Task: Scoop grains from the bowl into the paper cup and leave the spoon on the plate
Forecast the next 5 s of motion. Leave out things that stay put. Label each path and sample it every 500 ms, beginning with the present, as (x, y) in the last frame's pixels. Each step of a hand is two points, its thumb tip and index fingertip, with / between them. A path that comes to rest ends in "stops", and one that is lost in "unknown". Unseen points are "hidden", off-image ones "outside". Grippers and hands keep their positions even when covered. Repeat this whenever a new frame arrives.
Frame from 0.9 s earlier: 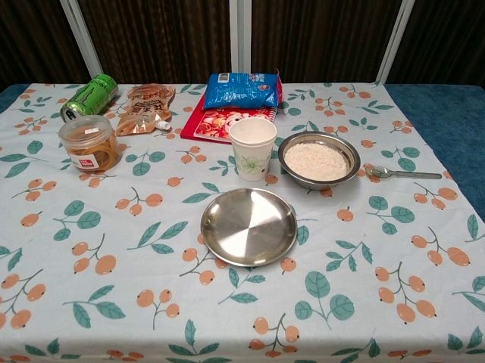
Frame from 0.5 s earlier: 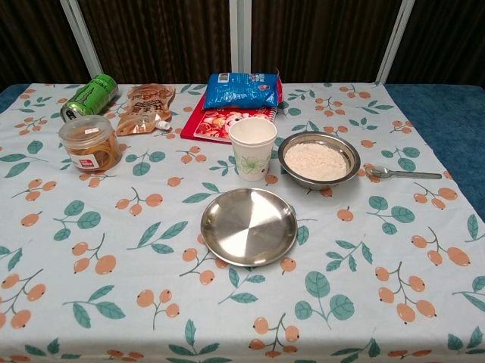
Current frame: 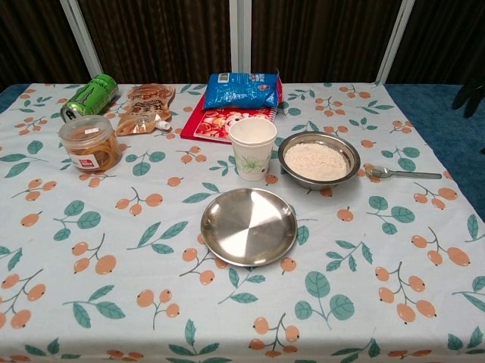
clear plastic spoon: (402, 174) (402, 174) (402, 174) (402, 174) (402, 174) (401, 174) (405, 143) (380, 140) (352, 150) (341, 146) (343, 139)
five-fingered robot hand: (483, 127)/(465, 116) (438, 163)/(433, 148) (418, 180)/(419, 164) (416, 181)/(419, 170) (416, 183)/(422, 173) (416, 181)/(425, 173) (424, 148)/(434, 141) (401, 141)/(411, 133) (371, 150)/(377, 141) (354, 146)/(353, 141) (359, 140)/(366, 131)

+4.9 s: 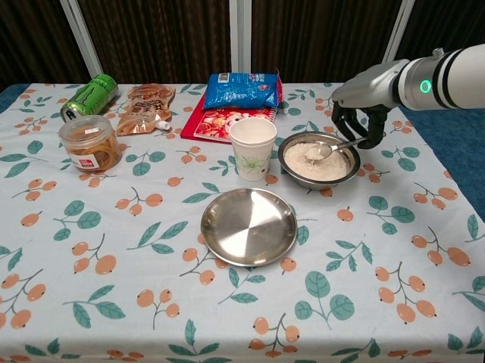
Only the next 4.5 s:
clear plastic spoon: (343, 145) (345, 116) (305, 108) (271, 103) (261, 106) (259, 96) (278, 115) (268, 197) (252, 213) (252, 213)
five-fingered robot hand: (358, 145)/(365, 137) (361, 117)/(371, 108) (322, 105)/(324, 98) (289, 96)/(284, 89) (281, 93)/(274, 85) (277, 84)/(270, 76) (297, 111)/(307, 96) (287, 185)/(293, 174) (290, 213)/(227, 169) (380, 123)/(320, 51)

